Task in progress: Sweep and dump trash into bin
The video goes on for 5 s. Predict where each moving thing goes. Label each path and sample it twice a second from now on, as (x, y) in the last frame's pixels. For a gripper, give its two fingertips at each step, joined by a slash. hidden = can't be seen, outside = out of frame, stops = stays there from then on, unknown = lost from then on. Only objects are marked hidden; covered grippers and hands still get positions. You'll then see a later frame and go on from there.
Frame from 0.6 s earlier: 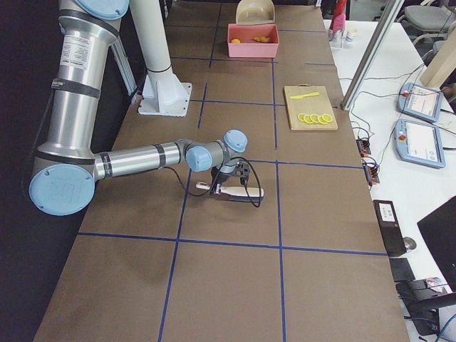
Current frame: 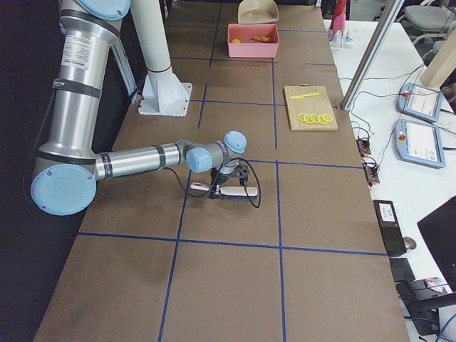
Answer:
beige dustpan: (258, 9) (255, 20) (252, 31) (250, 42) (247, 60) (243, 72) (238, 77) (238, 80) stops
robot's left gripper: outside (258, 3)/(253, 3) (254, 17)/(249, 17) (250, 34)/(245, 34) (250, 52)/(245, 52) (244, 62)/(239, 62) (241, 67)/(236, 67) (242, 69)/(237, 69) (246, 68)/(236, 68) (249, 66)/(235, 66) (242, 55)/(227, 54)
robot's right gripper: (212, 188)/(211, 197) (214, 181)/(213, 198) (226, 172)/(225, 190) (238, 169)/(236, 189) (240, 174)/(238, 194) stops

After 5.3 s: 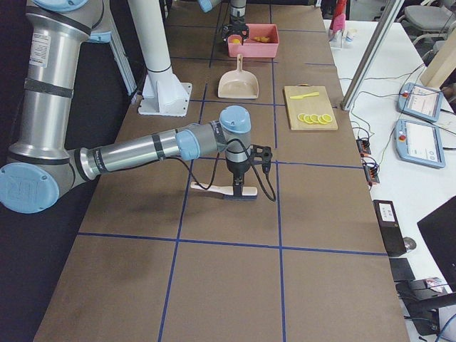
robot's left gripper: (243, 45)/(228, 45) (252, 36)/(239, 39) (263, 24)/(254, 28) outside/(270, 3) outside outside outside outside/(255, 1) outside/(255, 1) stops
robot's right gripper: (242, 175)/(240, 196) (244, 173)/(242, 193) (248, 170)/(247, 191) (250, 170)/(249, 191) (249, 171)/(249, 192) (246, 179)/(245, 200) (244, 200)/(243, 224) (239, 221)/(238, 247) (240, 224)/(238, 250) (242, 222)/(240, 248) (244, 221)/(242, 247)

